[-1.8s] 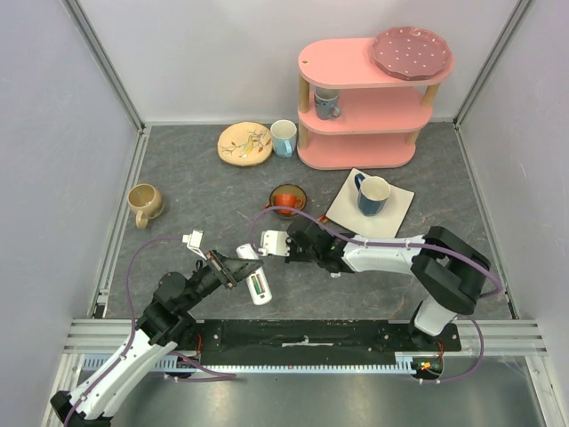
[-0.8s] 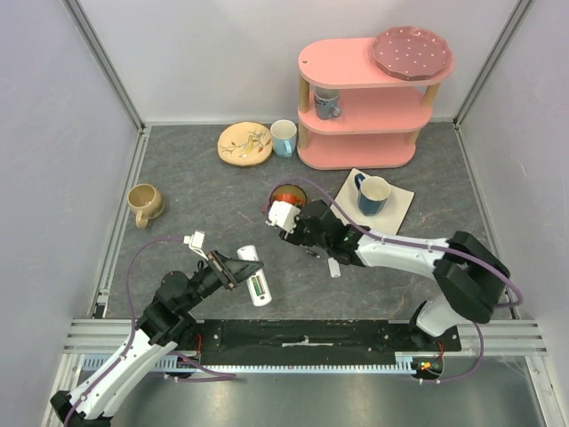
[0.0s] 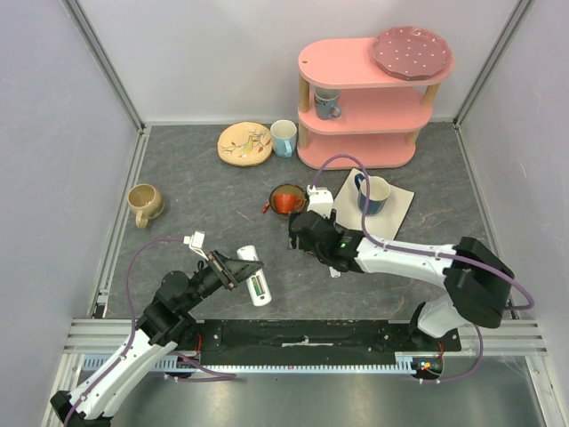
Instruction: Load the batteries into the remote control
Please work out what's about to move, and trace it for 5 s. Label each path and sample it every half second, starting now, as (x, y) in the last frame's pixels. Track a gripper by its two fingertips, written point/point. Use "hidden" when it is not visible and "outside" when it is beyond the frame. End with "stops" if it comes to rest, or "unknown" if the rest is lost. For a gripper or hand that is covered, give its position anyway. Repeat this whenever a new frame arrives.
robot's right gripper: (292, 233)/(316, 231) (290, 231)/(312, 232) (290, 230)/(313, 231) (294, 229)/(314, 230) (292, 227)/(311, 228) (295, 227)/(308, 228) (305, 231)/(318, 229) (299, 248)/(304, 235) (290, 264)/(291, 251) (286, 266)/(287, 253) (284, 263)/(287, 245)

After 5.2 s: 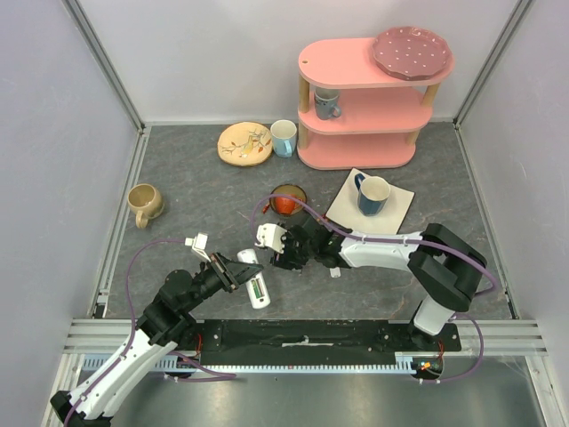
white remote control: (253, 278) (253, 278) (253, 278) (253, 278) (253, 278) (253, 278) (253, 278) (255, 268) (258, 255) stops
blue battery: hidden (289, 254) (289, 255) (289, 255) (289, 255) (289, 255) hidden hidden (284, 262) (277, 264) (270, 265)
robot's left gripper: (260, 266)/(261, 265) (259, 266)/(261, 265) (259, 266)/(261, 265) (259, 267)/(261, 266) (259, 267)/(261, 266) (259, 267)/(261, 266) (259, 266)/(261, 266) (265, 261)/(267, 260) (265, 242)/(266, 240) stops
robot's right gripper: (284, 263)/(287, 242) (286, 224)/(297, 216) (281, 234)/(293, 233) (289, 244)/(300, 244) (288, 248)/(297, 248) (290, 249)/(290, 249) (295, 251)/(295, 251) (288, 249)/(288, 249) (283, 257)/(283, 257) (275, 252)/(275, 252) (267, 253)/(267, 253)

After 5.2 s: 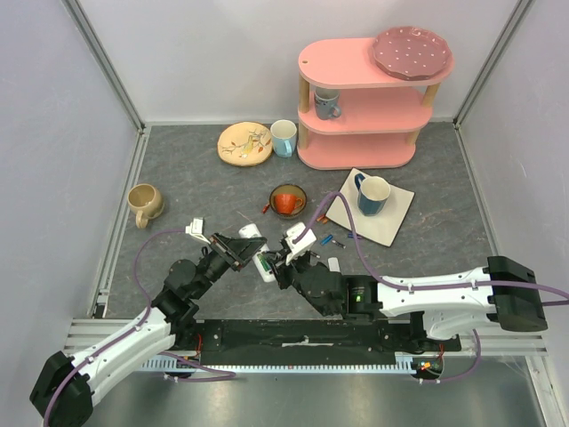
robot's right gripper: (267, 252)/(267, 252) (265, 252)/(265, 252) (264, 255)/(264, 255) (263, 258)/(263, 258) (262, 257)/(264, 256) (258, 260)/(265, 255) (255, 262)/(267, 255) (258, 261)/(273, 252) (255, 258)/(275, 246) (281, 232)/(309, 225) (266, 257)/(287, 253)

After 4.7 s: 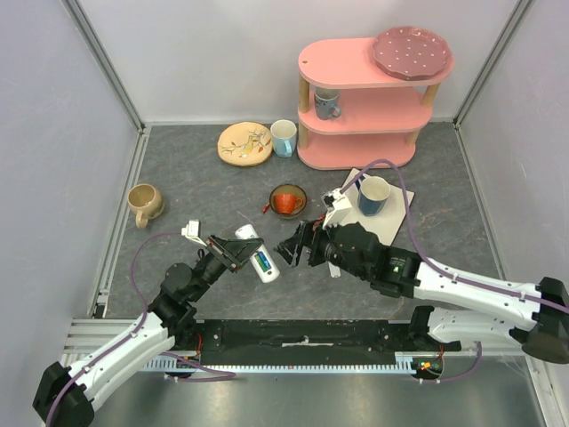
robot's right gripper: (275, 245)/(298, 239) (262, 254)/(281, 251) (259, 249)/(277, 251) (258, 249)/(275, 252) (259, 249)/(275, 253) (258, 251)/(274, 255) (259, 253)/(274, 257) (259, 254)/(273, 258) (260, 258)/(274, 261) stops

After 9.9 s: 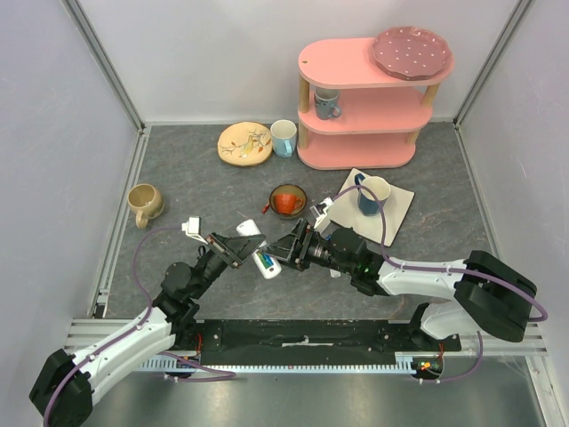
white remote control: (259, 249) (259, 248) (259, 250) (262, 253) (262, 253) (263, 254) (263, 255) (263, 258) (259, 262) stops
blue battery: (268, 259) (268, 258) (268, 260) (270, 263) (271, 264) (270, 265) (270, 265) (270, 268) (265, 272) stops
white battery cover: (334, 267) (334, 267) (334, 267) (334, 267) (334, 267) (334, 267) (334, 267) (334, 267) (334, 266) (330, 261) (327, 256)
robot's left gripper: (262, 234)/(263, 234) (262, 233)/(263, 233) (263, 235)/(264, 235) (267, 240)/(267, 239) (268, 239)/(268, 239) (268, 240)/(269, 240) (269, 240)/(269, 240) (269, 245)/(270, 245) (265, 249)/(266, 249) stops
robot's right gripper: (261, 252)/(270, 258) (261, 252)/(269, 257) (261, 254)/(275, 255) (260, 263)/(268, 261) (260, 263)/(267, 260) (264, 260)/(269, 258) (269, 255)/(282, 251) (315, 238)/(338, 235) (331, 265)/(351, 260) (328, 273)/(345, 267) (332, 271)/(338, 269)

